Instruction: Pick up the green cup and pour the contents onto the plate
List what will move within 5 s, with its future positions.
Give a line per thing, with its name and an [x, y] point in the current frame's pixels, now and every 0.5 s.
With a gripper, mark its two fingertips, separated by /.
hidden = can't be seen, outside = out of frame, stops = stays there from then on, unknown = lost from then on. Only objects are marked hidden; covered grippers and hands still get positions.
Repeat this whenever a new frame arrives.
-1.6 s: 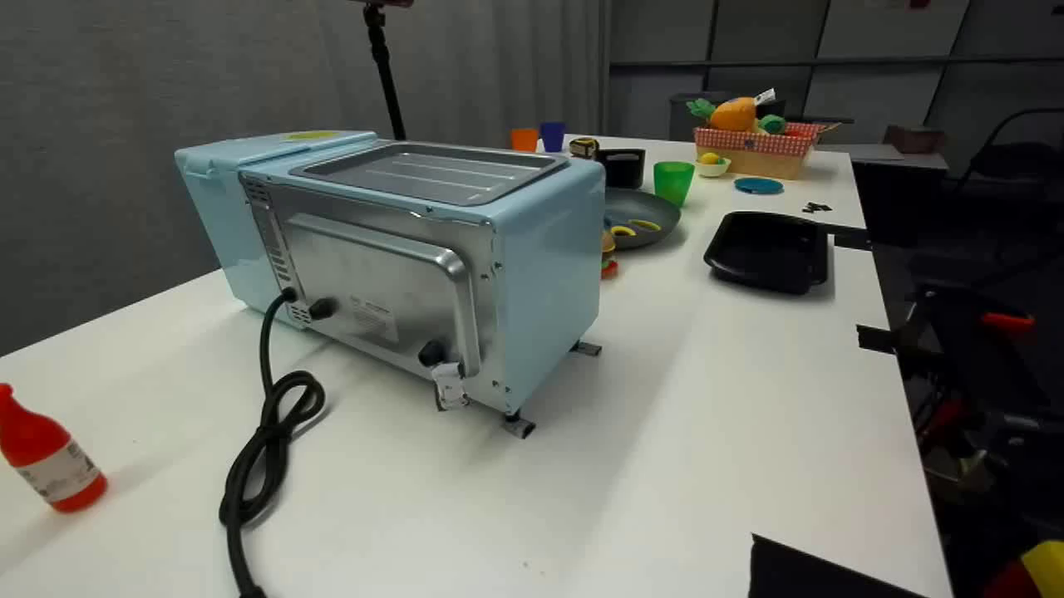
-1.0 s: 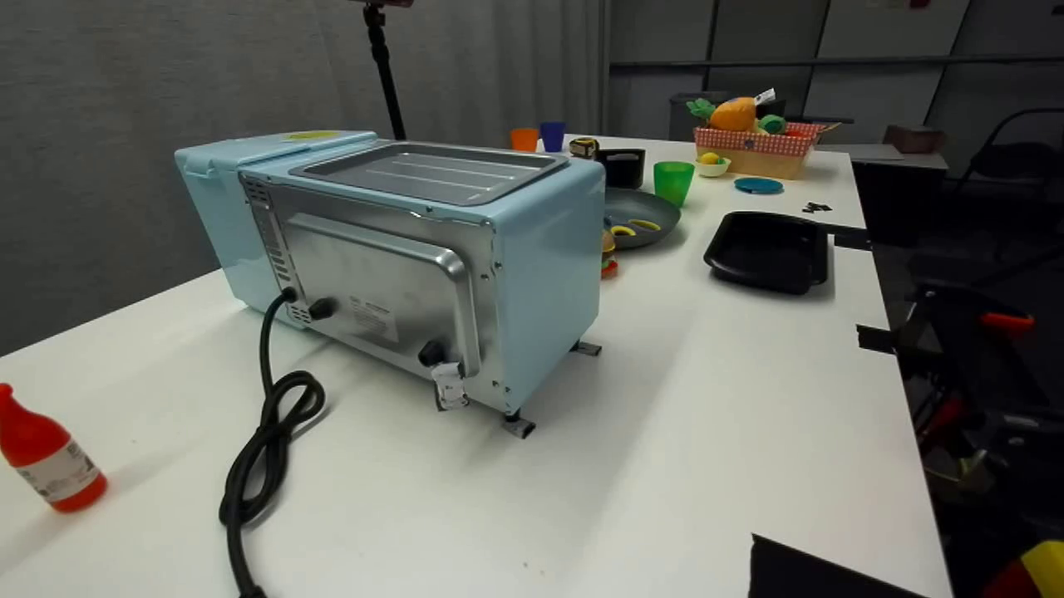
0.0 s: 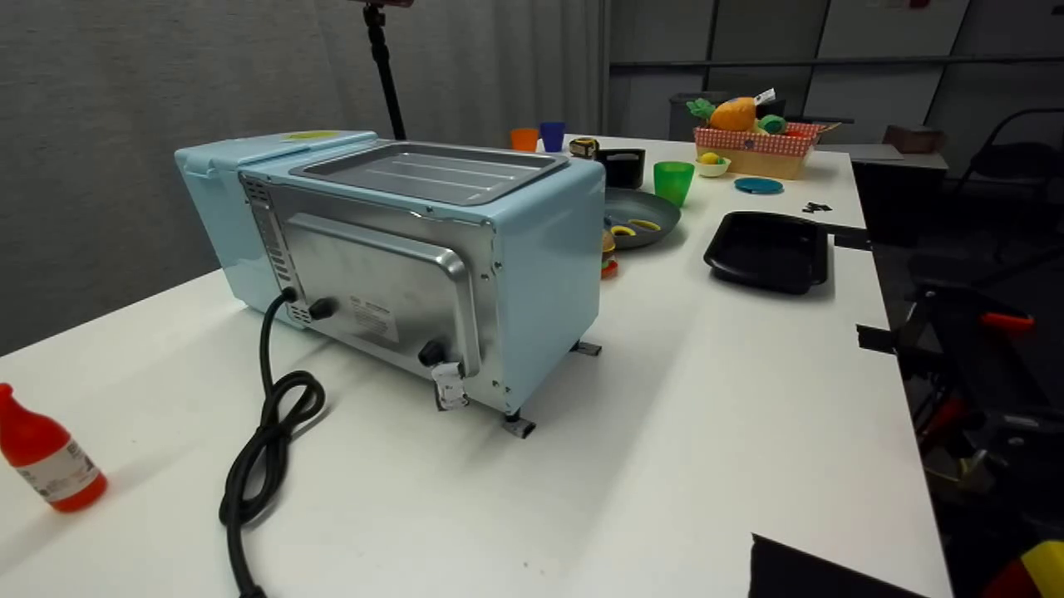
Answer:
gripper: outside outside outside outside outside [802, 0]/outside [766, 12]/[731, 14] [766, 11]/[729, 13] [766, 13]/[729, 15] [746, 34]/[707, 40] [716, 58]/[677, 69]

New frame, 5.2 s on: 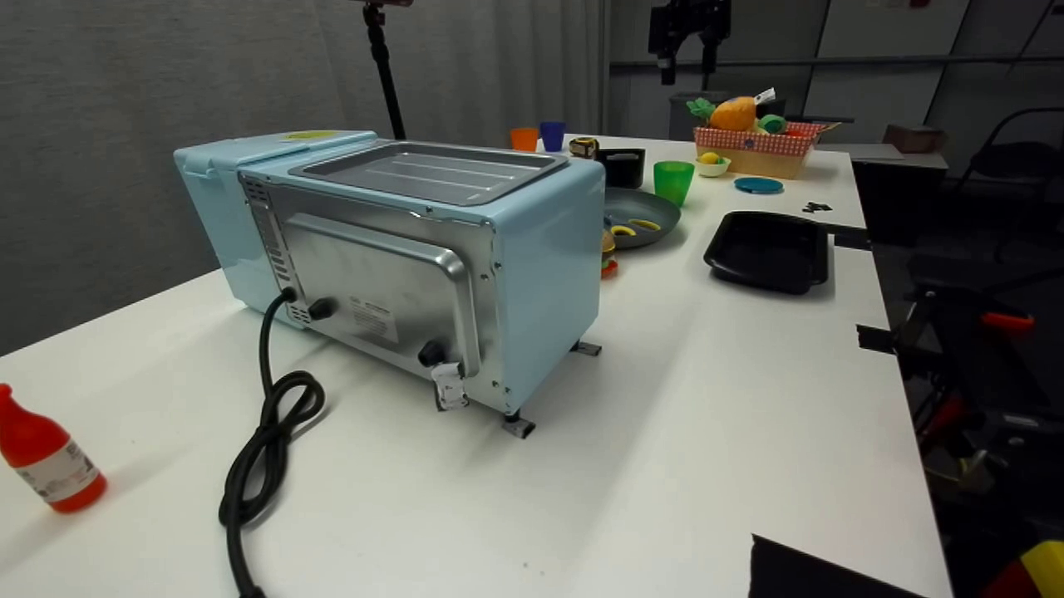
gripper: [708, 72]/[671, 84] [694, 99]/[664, 113] [690, 117]/[669, 132] [694, 126]/[680, 140] [692, 126]/[678, 140] [691, 128]/[677, 142] [688, 143]/[675, 157] [688, 148]/[676, 164] [679, 156]/[671, 171] stops

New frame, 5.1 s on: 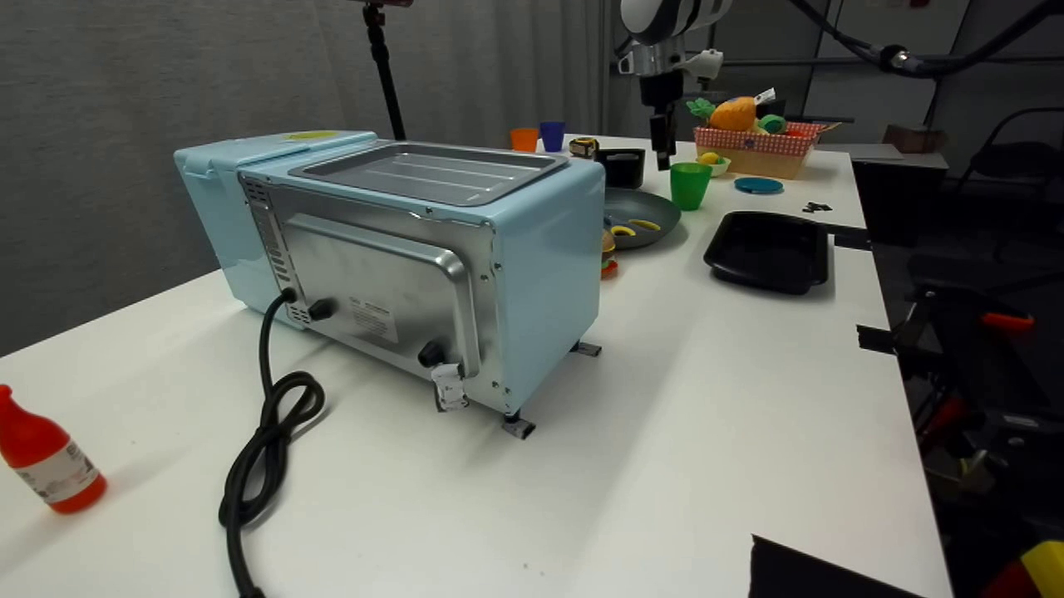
green cup: [690, 186] [690, 186] [690, 186] [691, 186] [680, 172] [653, 146] [621, 141] [590, 140] [574, 133] [581, 119] [590, 101]
gripper: [672, 154]/[666, 169] [679, 161]/[675, 175] [687, 173]/[684, 187] [690, 176]/[688, 188] [679, 164]/[677, 175] [651, 134]/[650, 146] [619, 129]/[616, 141] [588, 129]/[580, 144] [570, 115]/[556, 133] [588, 106]/[570, 126] [596, 89]/[575, 111]

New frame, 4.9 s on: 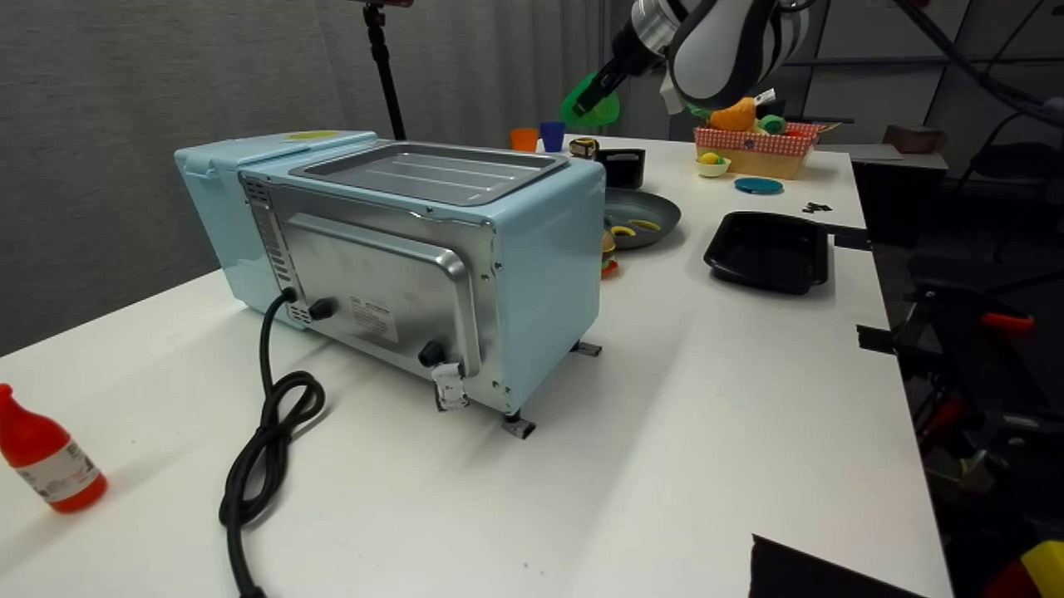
green cup: [590, 103] [587, 85] [569, 70] [564, 48] [565, 28] [567, 8] [574, 26] [584, 46] [618, 66] [659, 103] [672, 141]
yellow toy fry: hidden [602, 113] [643, 200] [653, 219] stops
yellow toy fry: hidden hidden [592, 104] [585, 83] [635, 130] [685, 176] [707, 184] [726, 189] stops
gripper: [596, 91]/[575, 113] [597, 73]/[573, 96] [577, 60]/[552, 86] [575, 36]/[548, 62] [579, 11]/[550, 35] outside/[547, 4] [587, 2]/[556, 21] [593, 34]/[563, 51] [623, 55]/[593, 66] [670, 94]/[641, 106] [683, 131]/[654, 147]

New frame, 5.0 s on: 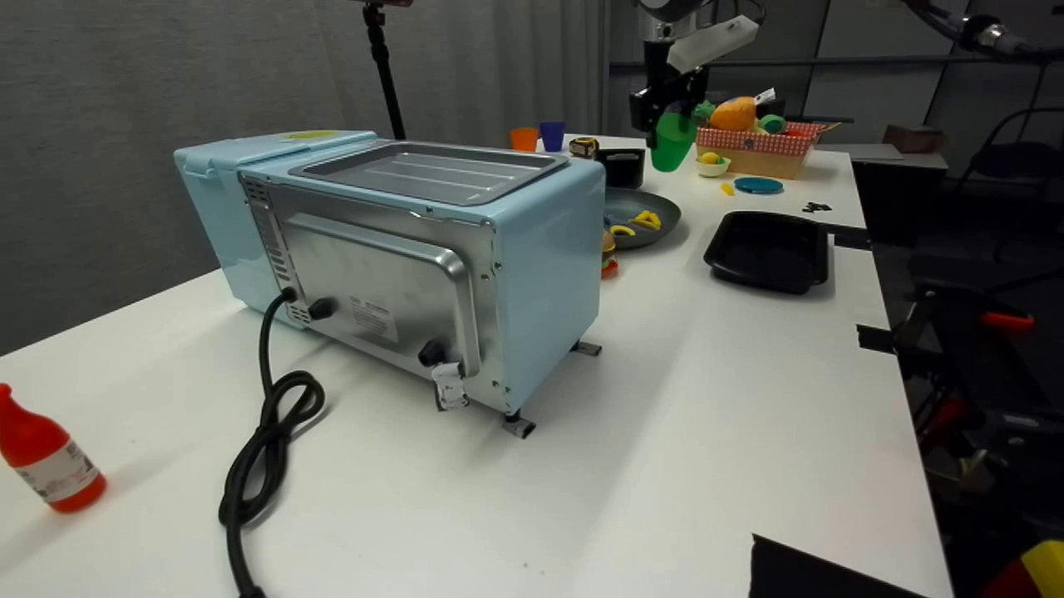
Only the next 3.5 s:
green cup: [672, 141] [684, 154] [677, 181] [671, 184] stops
gripper: [683, 131]/[654, 147] [696, 143]/[668, 158] [688, 170]/[660, 184] [687, 173]/[653, 190] [682, 166]/[648, 183] [680, 125]/[645, 142] [662, 86]/[627, 101] [660, 68]/[626, 80]

